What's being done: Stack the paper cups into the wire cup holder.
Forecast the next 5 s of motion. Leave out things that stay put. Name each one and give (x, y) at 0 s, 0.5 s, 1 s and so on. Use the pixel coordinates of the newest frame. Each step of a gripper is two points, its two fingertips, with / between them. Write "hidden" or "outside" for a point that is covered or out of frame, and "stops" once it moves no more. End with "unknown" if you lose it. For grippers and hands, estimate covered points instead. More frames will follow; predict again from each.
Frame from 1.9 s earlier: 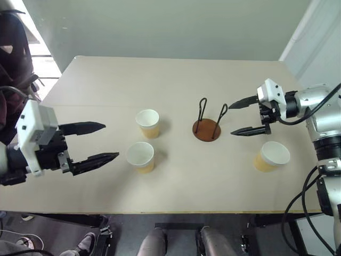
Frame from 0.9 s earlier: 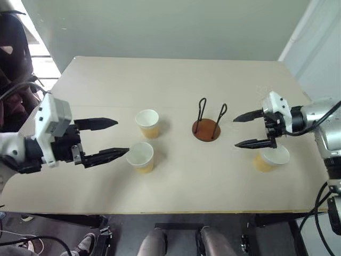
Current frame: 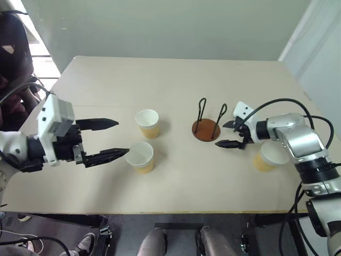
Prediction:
wire cup holder with wooden base: (208, 124) (208, 124) (207, 124) (205, 144) (201, 165) (202, 172) stops
left gripper: (119, 123)/(129, 150) (116, 123)/(128, 150) (115, 123)/(127, 149) (116, 123)/(128, 150) (119, 122)/(130, 149) (120, 121)/(130, 148) (121, 120)/(130, 147) (127, 114)/(134, 142) (136, 123)/(138, 152) (138, 126)/(139, 156) (136, 127)/(138, 156)
right gripper: (222, 126)/(215, 144) (217, 126)/(213, 136) (213, 126)/(212, 129) (215, 143)/(215, 146) (213, 165)/(213, 168) (214, 172)/(214, 177) (215, 168)/(220, 193) (241, 146)/(246, 175) (265, 142)/(266, 170) (271, 142)/(271, 170) (267, 149)/(269, 176)

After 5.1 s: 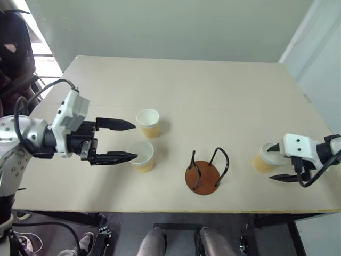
yellow and white paper cup: (271, 157) (269, 155) (257, 102) (222, 129) (214, 145) (217, 150) (217, 151) (214, 157) (210, 163) (207, 167) (207, 167)
left gripper: (136, 127)/(138, 156) (135, 126)/(137, 155) (135, 126)/(137, 155) (136, 126)/(138, 155) (136, 127)/(139, 156) (136, 127)/(138, 156) (135, 127)/(138, 155) (135, 133)/(136, 161) (135, 143)/(133, 172) (137, 155)/(132, 183) (141, 155)/(137, 178)
right gripper: (267, 151)/(269, 178) (273, 158)/(269, 165) (266, 114)/(262, 117) (235, 136)/(231, 144) (229, 149)/(223, 158) (230, 153)/(225, 163) (230, 154)/(225, 164) (232, 142)/(233, 159) (241, 120)/(243, 148) (249, 103)/(250, 140) (253, 104)/(253, 141)

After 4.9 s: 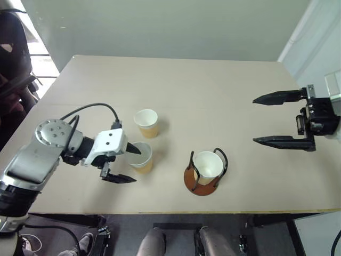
wire cup holder with wooden base: (204, 173) (204, 173) (209, 174) (211, 175) (213, 176) stops
yellow and white paper cup: (207, 167) (207, 167) (213, 168) (215, 169) (217, 170) stops
yellow and white paper cup: (140, 157) (139, 157) (159, 121) (183, 133) (207, 145) (220, 150) (220, 151) (220, 153) (220, 161) (218, 166) (220, 167)
yellow and white paper cup: (147, 123) (147, 123) hidden hidden hidden (158, 123) (159, 122) stops
left gripper: (141, 154)/(137, 180) (138, 162)/(140, 166) (154, 122)/(158, 129) (177, 135)/(179, 142) (200, 148)/(200, 155) (214, 154)/(212, 161) (214, 156)/(213, 162) (215, 157)/(213, 163) (220, 157)/(211, 167) (218, 122)/(202, 144) (185, 106)/(174, 131)
right gripper: (253, 102)/(253, 140) (253, 111)/(254, 148) (262, 139)/(266, 175) (265, 135)/(266, 172) (268, 130)/(265, 169) (272, 128)/(267, 167) (286, 129)/(277, 169) (299, 131)/(287, 170) (305, 130)/(291, 169) (298, 126)/(285, 163) (291, 121)/(281, 157)

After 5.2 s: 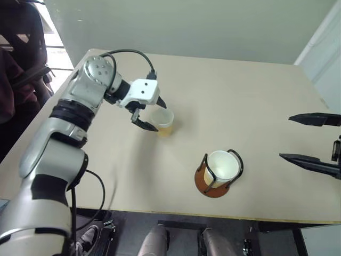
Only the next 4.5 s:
yellow and white paper cup: (163, 122) (163, 122) (164, 120) (189, 111) (239, 120) (228, 139) (222, 144) (222, 150) (223, 164) (220, 163)
left gripper: (166, 108)/(158, 131) (165, 118)/(158, 139) (164, 122)/(165, 127) (186, 113)/(187, 121) (231, 124)/(231, 136) (221, 144)/(220, 153) (215, 149)/(214, 157) (218, 150)/(212, 161) (221, 140)/(195, 163) (172, 107)/(161, 135)
right gripper: (288, 118)/(279, 155) (291, 121)/(282, 157) (294, 121)/(283, 157) (294, 118)/(284, 156) (297, 121)/(285, 159) (303, 124)/(288, 162) (304, 122)/(287, 158) (302, 126)/(285, 163) (304, 127)/(288, 162) (313, 134)/(302, 161)

